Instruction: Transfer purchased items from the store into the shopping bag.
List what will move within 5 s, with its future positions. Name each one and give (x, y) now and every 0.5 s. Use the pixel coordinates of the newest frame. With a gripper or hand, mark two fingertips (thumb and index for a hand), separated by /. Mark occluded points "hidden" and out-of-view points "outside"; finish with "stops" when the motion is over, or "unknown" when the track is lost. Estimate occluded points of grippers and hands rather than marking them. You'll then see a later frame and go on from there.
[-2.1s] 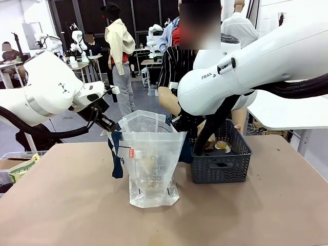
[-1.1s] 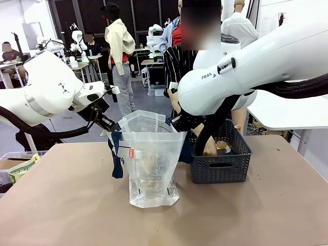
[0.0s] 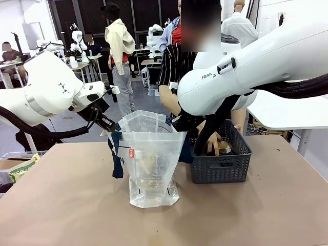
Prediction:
small yellow and white packaged item: (222, 147) (219, 149) (214, 149) (209, 143) (217, 147) (218, 153) hidden hidden hidden hidden (147, 153)
small red packaged item: hidden hidden hidden (210, 147) (217, 152) (222, 160) (223, 165) (220, 163) hidden hidden hidden
hand on the left: (221, 139)/(217, 155) (219, 144)/(215, 155) (216, 148)/(212, 155) (212, 142)/(207, 149) (218, 145)/(212, 154) (226, 152)/(222, 161) (229, 158)/(225, 166) (226, 158)/(223, 166) (195, 103)/(193, 111) (172, 115)/(167, 123) (152, 144)/(143, 151)

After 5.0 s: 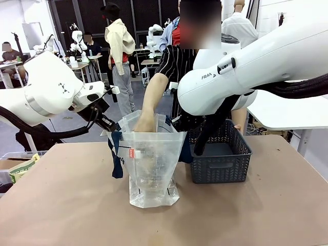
dark gray plastic basket: (219, 153) (219, 153) (219, 153) (220, 152) (218, 131) (241, 117) (260, 103) (270, 93) (284, 95) (292, 98) (293, 99)
small yellow and white packaged item: (147, 153) (155, 162) (155, 162) (155, 162) (155, 162) (154, 162) (154, 162) (153, 162) (152, 162) stops
left gripper: (120, 130)/(118, 132) (120, 130)/(118, 132) (120, 130)/(118, 132) (120, 130)/(118, 132) (120, 130)/(118, 132) (128, 131)/(127, 133) (136, 130)/(134, 132) (142, 126)/(138, 129) (144, 123)/(135, 128) (148, 122)/(136, 128) (150, 123)/(139, 128)
right gripper: (171, 128)/(172, 130) (171, 128)/(172, 130) (171, 128)/(172, 130) (171, 128)/(172, 130) (171, 128)/(172, 130) (165, 127)/(167, 129) (159, 126)/(161, 128) (152, 126)/(154, 128) (148, 128)/(149, 130) (143, 129)/(145, 131) (139, 130)/(140, 132)
hand on the left: (152, 144)/(143, 151) (162, 106)/(152, 116) (185, 116)/(186, 125) (189, 118)/(189, 127) (186, 110)/(190, 119) (213, 110)/(214, 117) (237, 106)/(237, 112) (250, 94)/(258, 99) (267, 100)/(277, 104) (279, 101)/(290, 105) (281, 101)/(291, 104)
hand on the right: (235, 127)/(241, 134) (235, 127)/(241, 134) (234, 125)/(238, 131) (229, 118)/(234, 126) outside outside outside outside outside outside outside

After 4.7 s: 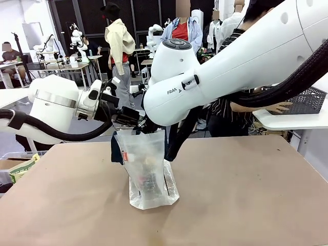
translucent shopping bag with navy handles: (146, 165) (146, 165) (146, 165) (145, 166) (145, 165) (145, 165) (145, 165) (145, 165) (143, 165) (141, 164) (139, 162)
small yellow and white packaged item: (150, 163) (149, 163) (148, 164) (148, 164) (147, 164) (147, 164) (147, 164) (147, 164) (146, 165) (144, 166) (141, 167)
left gripper: (149, 122)/(137, 128) (151, 124)/(139, 129) (150, 128)/(139, 132) (148, 129)/(143, 131) (148, 129)/(145, 130) (148, 128)/(146, 130) (149, 128)/(147, 129) (152, 127)/(150, 129) (152, 127)/(150, 128) (153, 124)/(151, 126) (153, 121)/(151, 123)
right gripper: (141, 129)/(142, 131) (137, 131)/(139, 133) (136, 131)/(137, 133) (135, 131)/(137, 133) (134, 131)/(140, 133) (132, 130)/(144, 133) (135, 120)/(149, 124) (147, 99)/(157, 104) (195, 98)/(204, 104) (221, 115)/(229, 120) (224, 119)/(239, 122)
hand on the left: (282, 101)/(293, 104) (280, 101)/(291, 105) (279, 101)/(287, 107) stops

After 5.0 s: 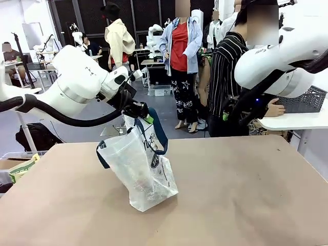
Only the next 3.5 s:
translucent shopping bag with navy handles: (139, 162) (129, 158) (102, 150) (53, 146) (35, 167) (32, 181) stops
small yellow and white packaged item: (141, 167) (133, 170) hidden hidden (33, 184) (32, 190) stops
small red packaged item: (137, 183) (129, 184) (102, 182) hidden (22, 204) (26, 204) stops
left gripper: (153, 121)/(151, 123) (141, 115)/(139, 117) (105, 104)/(103, 106) (56, 99)/(53, 101) (36, 113)/(33, 115) (45, 96)/(30, 99) (92, 103)/(74, 105) (136, 114)/(117, 114)

